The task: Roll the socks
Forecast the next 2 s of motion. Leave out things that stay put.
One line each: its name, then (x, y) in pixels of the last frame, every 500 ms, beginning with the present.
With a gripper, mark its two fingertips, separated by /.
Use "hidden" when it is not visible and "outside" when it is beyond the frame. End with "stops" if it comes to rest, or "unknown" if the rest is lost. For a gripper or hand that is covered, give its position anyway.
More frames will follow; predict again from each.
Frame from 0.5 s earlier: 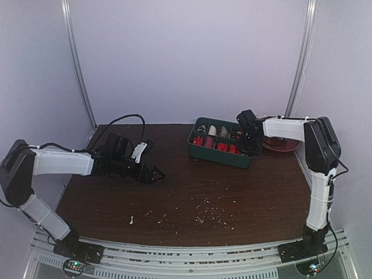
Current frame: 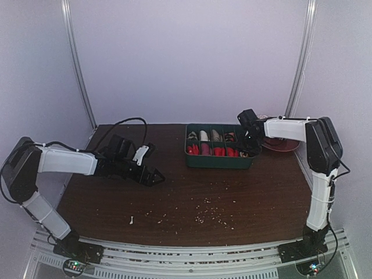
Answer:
left gripper: (165, 180)/(163, 178) (165, 180)/(163, 178) (165, 180)/(163, 178) (164, 174)/(162, 172) (158, 166)/(156, 164)
right gripper: (243, 151)/(249, 155) (244, 151)/(250, 155) (246, 151)/(254, 155) (245, 142)/(253, 144) (253, 138)/(257, 140)

